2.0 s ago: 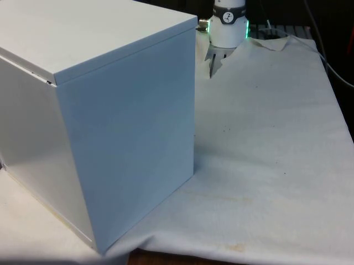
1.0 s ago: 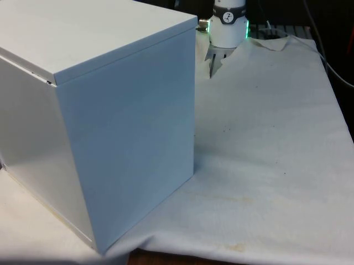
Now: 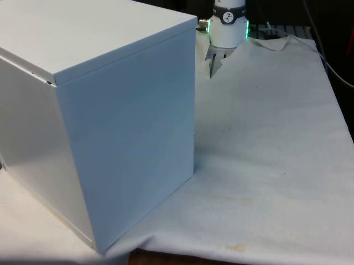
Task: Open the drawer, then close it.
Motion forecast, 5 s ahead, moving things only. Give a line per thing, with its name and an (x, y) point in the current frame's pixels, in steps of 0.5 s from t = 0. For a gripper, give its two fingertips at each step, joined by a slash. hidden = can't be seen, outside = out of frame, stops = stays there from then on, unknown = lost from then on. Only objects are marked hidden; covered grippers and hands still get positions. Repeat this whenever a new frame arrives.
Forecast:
white metal drawer: hidden hidden hidden hidden hidden hidden (105, 32) (126, 28) (144, 25) (155, 22) (163, 20)
black robot gripper: (156, 20)/(137, 15) (154, 20)/(136, 15) (153, 19)/(136, 15) (151, 19)/(138, 16) (149, 18)/(141, 16) (150, 17)/(144, 15) (156, 13)/(151, 12) (173, 10)/(167, 9) (187, 8)/(182, 6) outside outside

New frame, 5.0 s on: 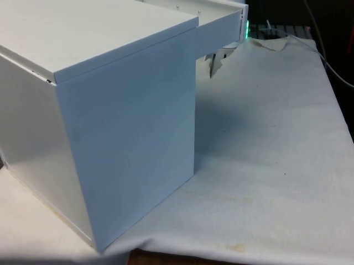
white metal drawer: (163, 20) (163, 20) (162, 22) (162, 22) (163, 22) (162, 21) (160, 23) (159, 26) (157, 28) (156, 36) (156, 38)
black robot gripper: outside outside outside outside outside outside outside (200, 14)/(192, 13) (205, 15)/(188, 11) (216, 16)/(196, 11) (223, 16)/(203, 11)

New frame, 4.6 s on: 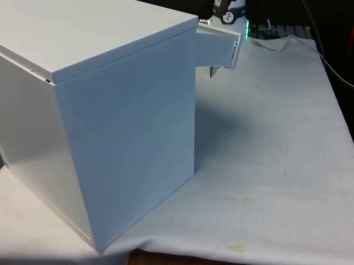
black robot gripper: (218, 17)/(198, 11) (224, 16)/(204, 11) (226, 19)/(206, 14) (226, 25)/(208, 20) (224, 35)/(208, 29) (219, 37)/(203, 31) (213, 39)/(196, 33) (207, 40)/(192, 35) (202, 39)/(188, 34) (197, 38)/(186, 34) (193, 37)/(184, 34)

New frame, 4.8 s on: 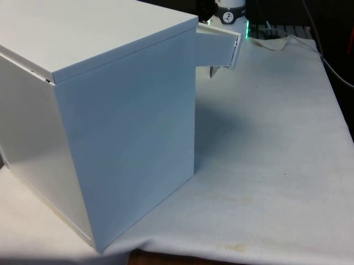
white metal drawer: (156, 38) (155, 37) (154, 37) (151, 33) (145, 30) (135, 30) (127, 31) (120, 33) (112, 35) (104, 38) (96, 41)
black robot gripper: (194, 38)/(184, 34) (192, 35)/(184, 33) (190, 33)/(184, 31) (187, 26)/(181, 24) (184, 19)/(179, 17) (177, 17)/(172, 15) (171, 16)/(165, 14) (165, 17)/(160, 15) (159, 19)/(153, 18) (152, 22)/(147, 20) (146, 24)/(141, 22)

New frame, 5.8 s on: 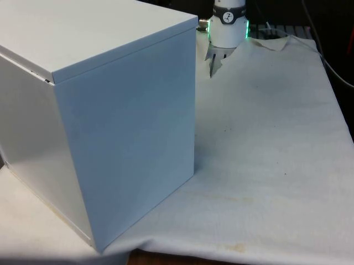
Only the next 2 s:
black robot gripper: (143, 24)/(138, 22) (144, 24)/(136, 22) (148, 23)/(132, 19) (149, 20)/(132, 16) (151, 17)/(133, 12)

